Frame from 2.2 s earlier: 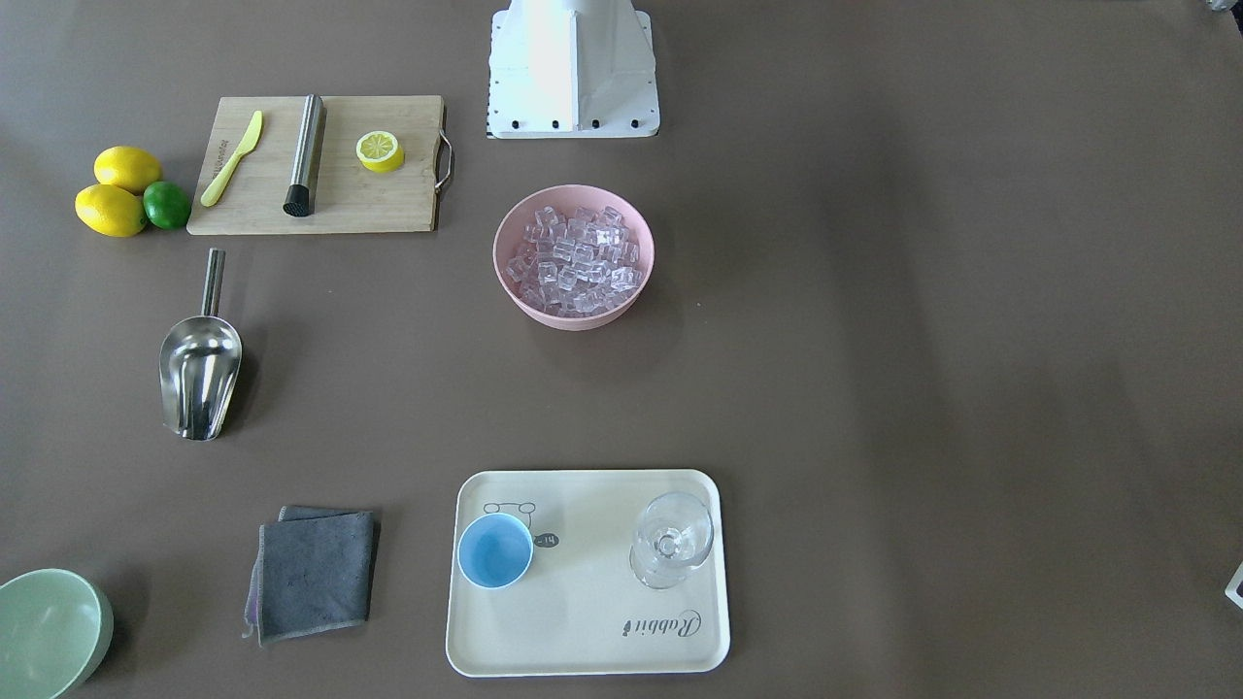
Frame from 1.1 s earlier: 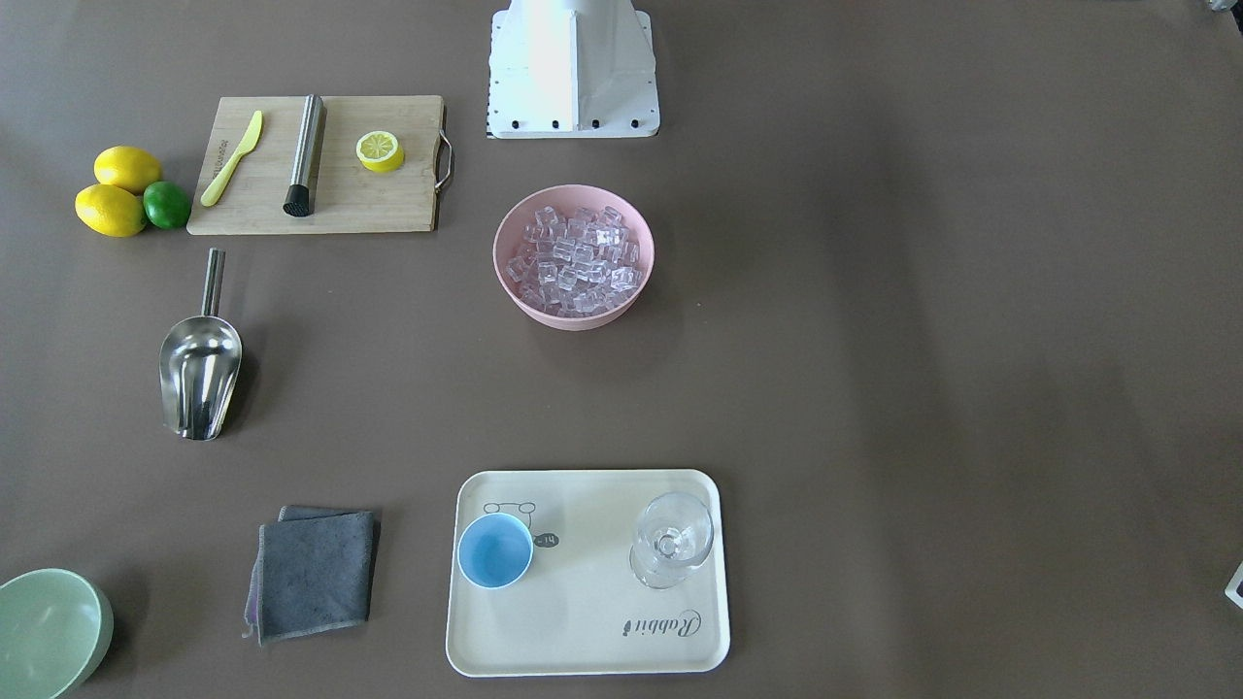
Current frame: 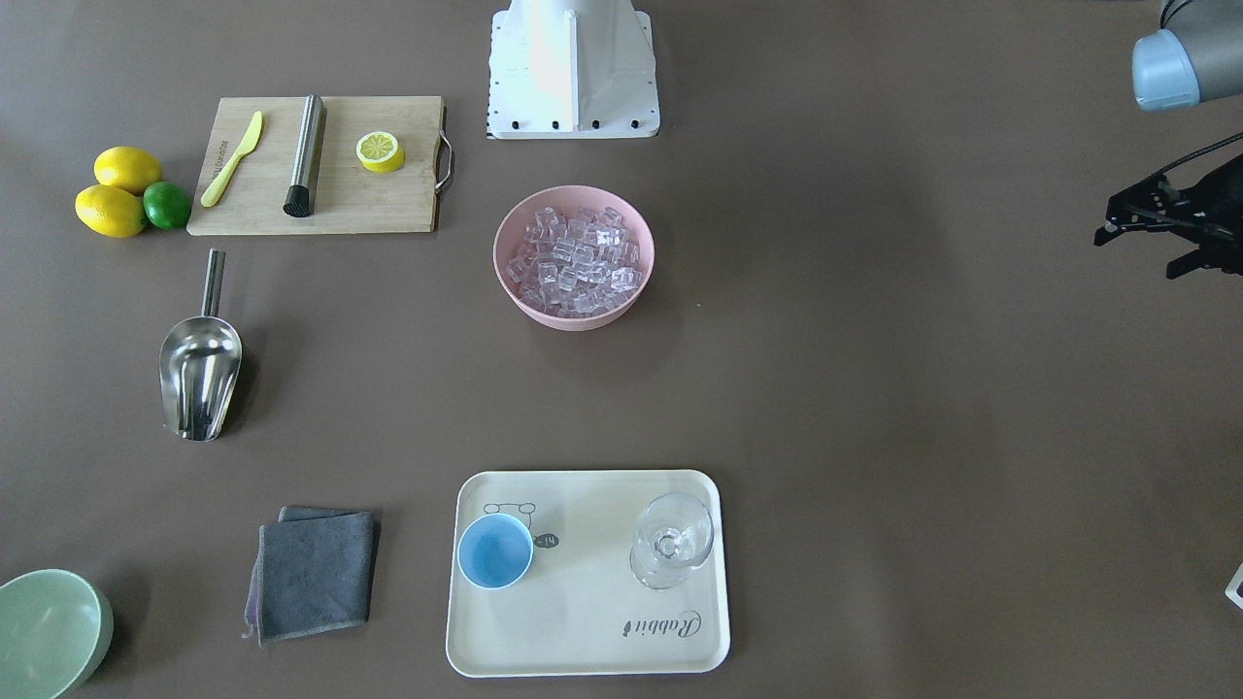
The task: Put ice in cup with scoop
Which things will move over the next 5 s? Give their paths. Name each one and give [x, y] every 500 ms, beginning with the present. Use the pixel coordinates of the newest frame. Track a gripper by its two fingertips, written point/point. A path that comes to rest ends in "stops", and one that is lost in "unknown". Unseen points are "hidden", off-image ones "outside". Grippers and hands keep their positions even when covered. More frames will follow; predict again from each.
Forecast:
metal ice scoop: [200, 361] [200, 361] [200, 361] [200, 361] [200, 361] [200, 361] [200, 361] [206, 357] [184, 357] [224, 354] [269, 350]
robot's left gripper: [1155, 263]/[1090, 234] [979, 277]/[927, 228] [842, 264]/[814, 204] [776, 248]/[759, 186] [725, 252]/[718, 192] [694, 277]/[690, 220] [673, 292]/[671, 235] [657, 299]/[657, 242] [648, 309]/[646, 252] stops
robot's right gripper: outside [89, 290]/[17, 288] [218, 261]/[149, 267] [238, 263]/[169, 271] [244, 277]/[175, 288] [242, 286]/[191, 294] [235, 293]/[204, 297] [228, 287]/[213, 290] [199, 287]/[182, 291] [234, 299]/[217, 307] [254, 292]/[238, 300]

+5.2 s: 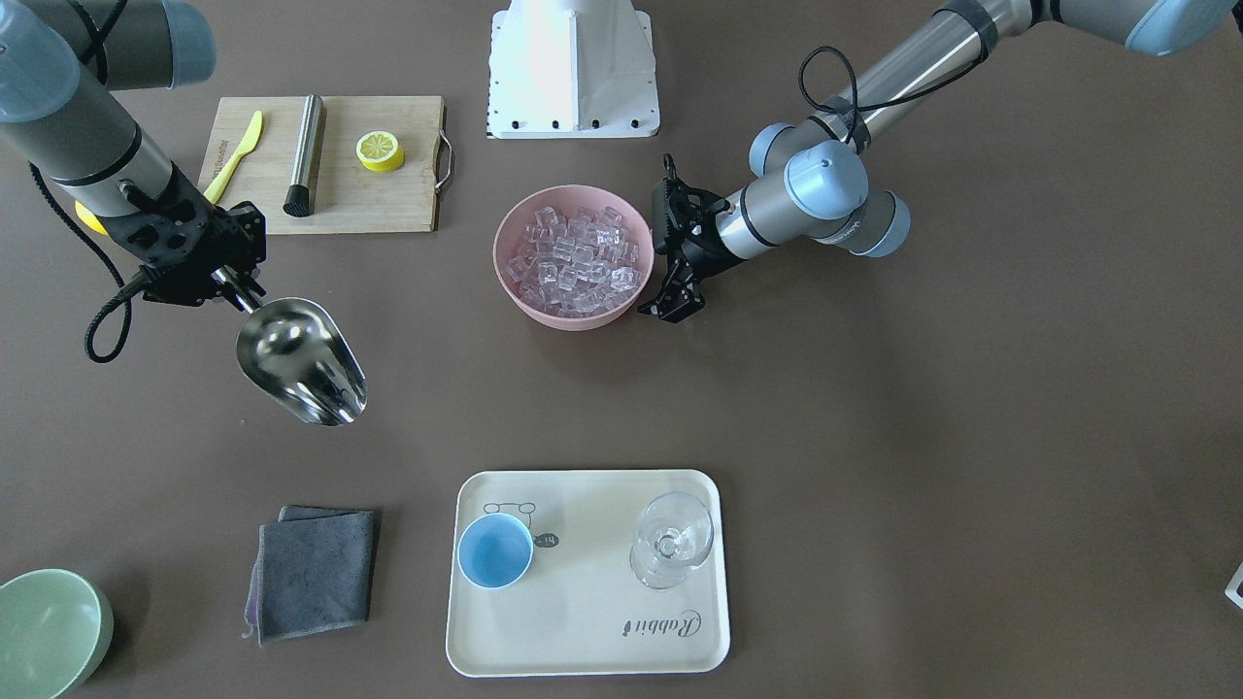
metal ice scoop: [291, 348] [327, 286] [366, 261] [405, 239] [437, 216] [444, 196] [454, 206] [464, 217] [473, 226] [478, 232] [495, 239]
robot's right gripper: [261, 293]/[245, 304] [253, 260]/[242, 274] [259, 212]/[252, 227] [319, 211]/[316, 228] [338, 195]/[337, 213] [351, 178]/[351, 195] [365, 188]/[363, 205] [386, 187]/[384, 203] [383, 187]/[381, 203] [388, 191]/[386, 207] [409, 191]/[406, 207]

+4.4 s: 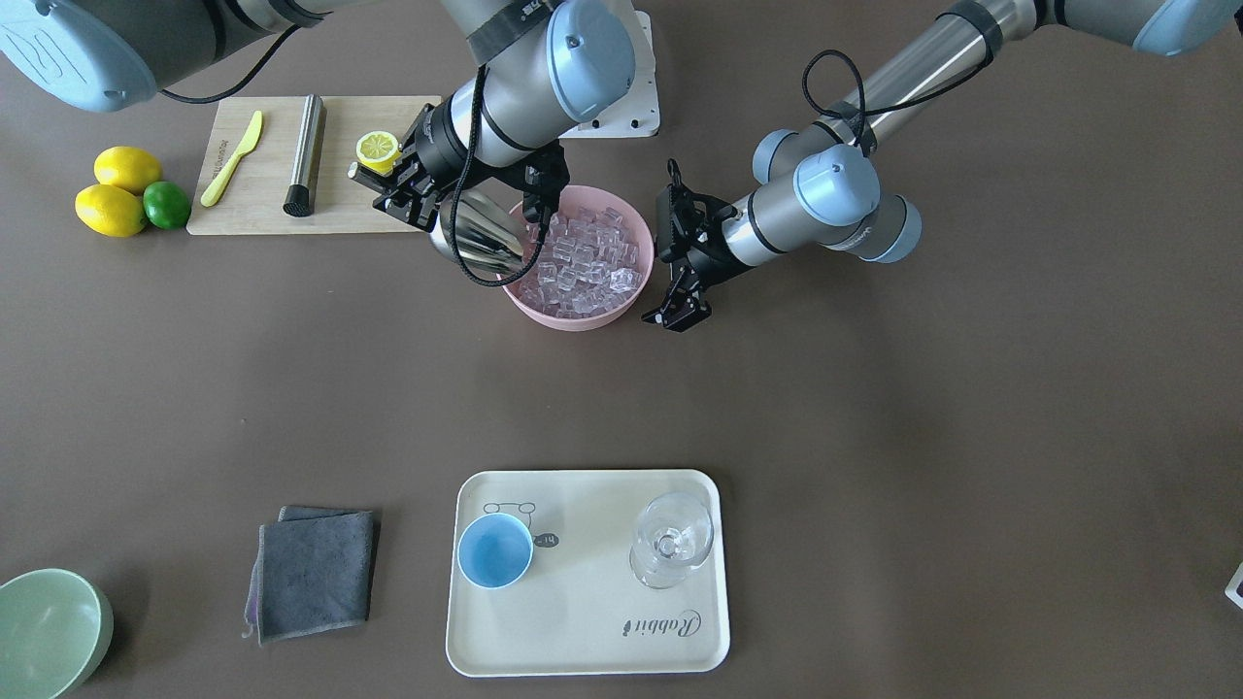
metal ice scoop: [476, 231] [493, 238] [510, 246] [526, 253] [531, 259] [535, 265] [541, 271] [541, 270] [540, 268] [544, 275] [549, 282]
pink bowl of ice: [573, 258] [574, 261] [574, 265] [575, 268] [577, 275] [580, 282] [585, 287] stops
few clear ice cubes: [563, 268] [566, 272] [568, 276] [571, 280] [575, 287] [580, 294] [590, 298] [592, 297] [592, 295] [596, 300] [599, 306]
robot's right gripper: [386, 191]/[383, 207] [406, 191]/[404, 207] [426, 199]/[423, 214] [444, 215]/[440, 230] [457, 230]/[453, 243] [460, 232]/[455, 245] [469, 240]/[463, 252] [473, 237]/[467, 250] [460, 232]/[453, 244] [463, 240]/[455, 251] [471, 247]/[462, 258]

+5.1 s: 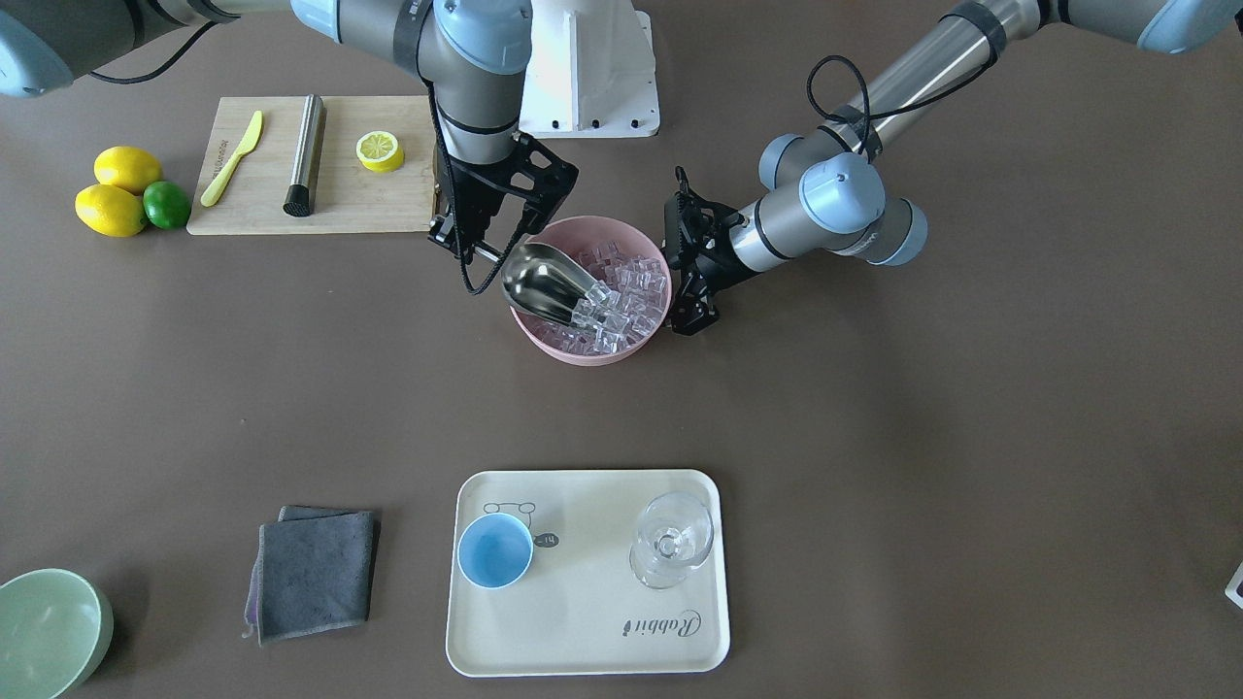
metal ice scoop: [550, 284] [554, 287] [556, 288] [549, 273] [541, 259] [523, 256] [454, 313] [389, 371] [375, 418] [409, 451] [428, 461]
few clear ice cubes: [600, 307] [603, 310] [603, 310] [580, 292] [557, 274] [527, 267] [457, 323] [393, 378] [384, 423] [417, 455] [439, 477]
robot's left gripper: [657, 325]/[654, 267] [658, 326]/[654, 268] [658, 326]/[655, 268] [659, 326]/[655, 268] [662, 329]/[658, 270] [678, 336]/[672, 277] [736, 332]/[721, 272] [852, 317]/[817, 258] [1005, 324]/[944, 277] [1153, 315]/[1072, 285] outside/[1179, 237]
robot's right gripper: [474, 248]/[465, 259] [484, 253]/[475, 264] [492, 257]/[483, 268] [502, 255]/[492, 265] [497, 237]/[487, 247] [479, 230]/[466, 242] [422, 268]/[408, 278] [350, 303]/[335, 312] [346, 338]/[328, 347] [378, 355]/[360, 363] [385, 353]/[367, 363]

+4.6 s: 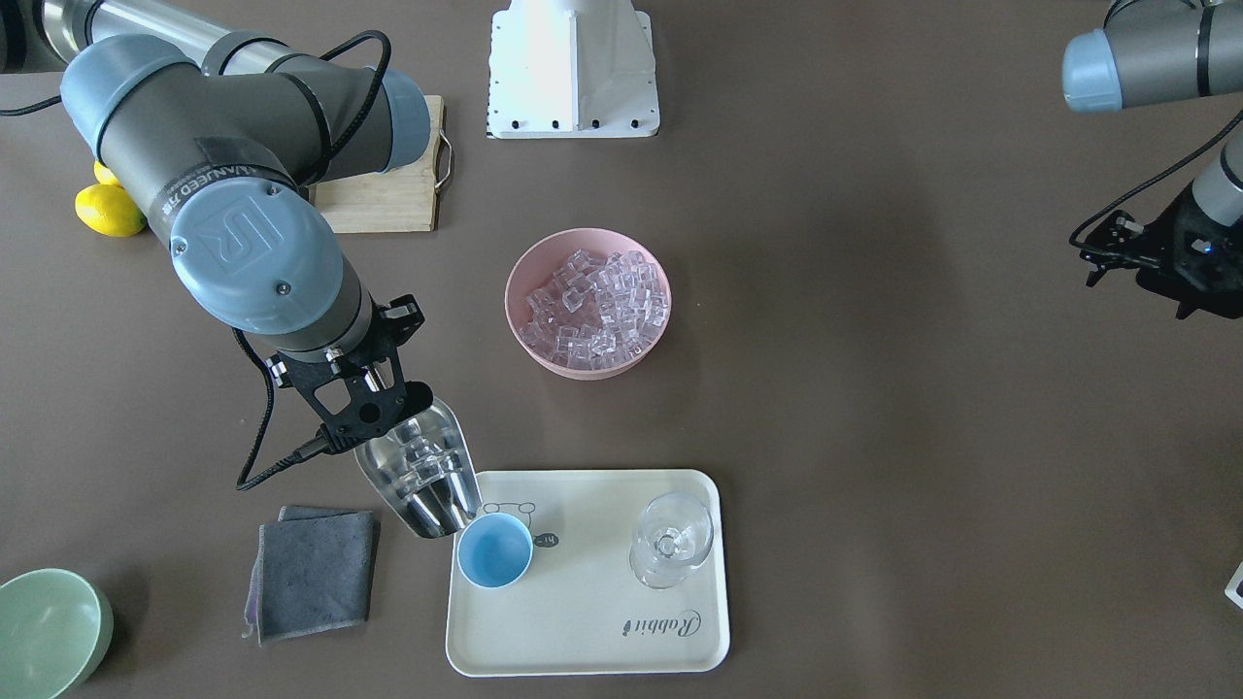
metal ice scoop: [414, 456] [431, 462] [448, 467] [421, 472] [385, 477] [341, 476] [252, 440] [162, 404] [120, 386] [131, 390] [142, 393]
few clear ice cubes: [422, 460] [442, 480] [463, 500] [477, 519] [489, 539] [499, 555] stops
robot's left gripper: [1167, 305]/[1086, 277] outside/[1195, 231] outside stops
robot's right gripper: [379, 355]/[361, 363] [386, 353]/[368, 363] [396, 363]/[378, 374] [391, 383]/[373, 395] [380, 383]/[361, 394] [293, 365]/[272, 377] [198, 289]/[176, 296] [149, 286]/[128, 290] [127, 303]/[107, 305] [135, 329]/[117, 329] [178, 312]/[161, 311]

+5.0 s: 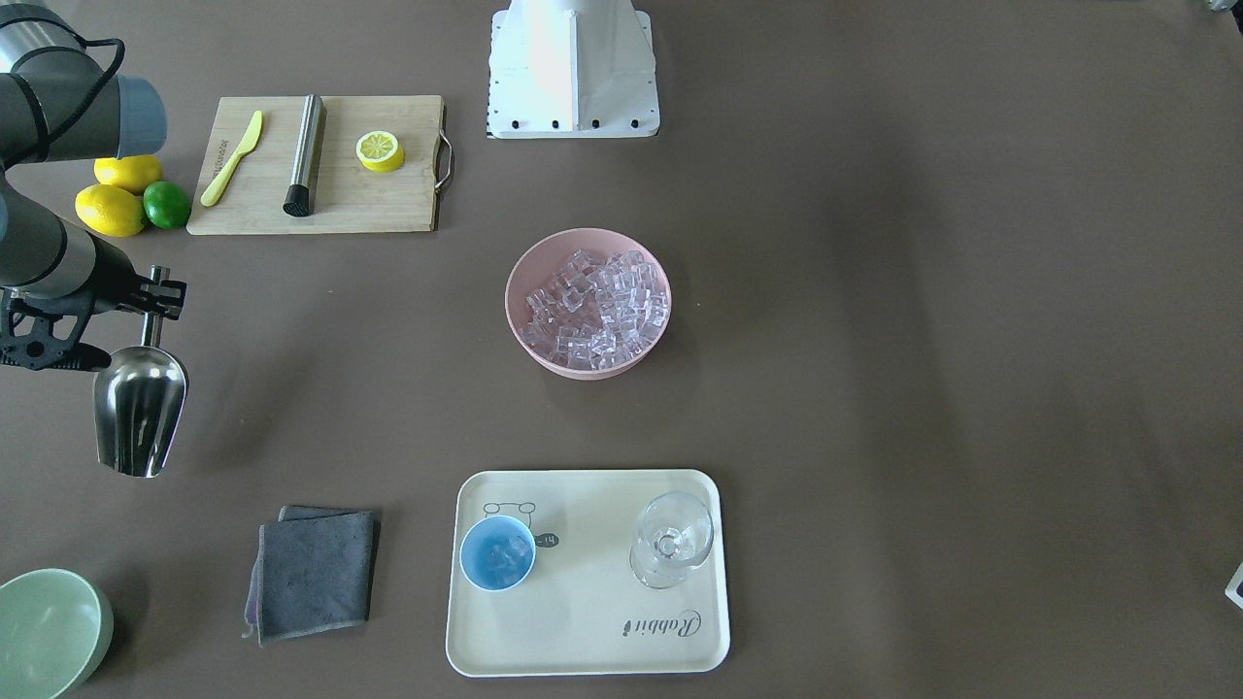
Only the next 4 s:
metal ice scoop: [142, 394] [156, 377] [171, 361] stops
robot's right gripper: [176, 314]/[158, 313] [204, 286]/[187, 286] [204, 280]/[184, 279] [215, 283]/[171, 281] [212, 288]/[137, 286] [44, 301]/outside outside outside outside

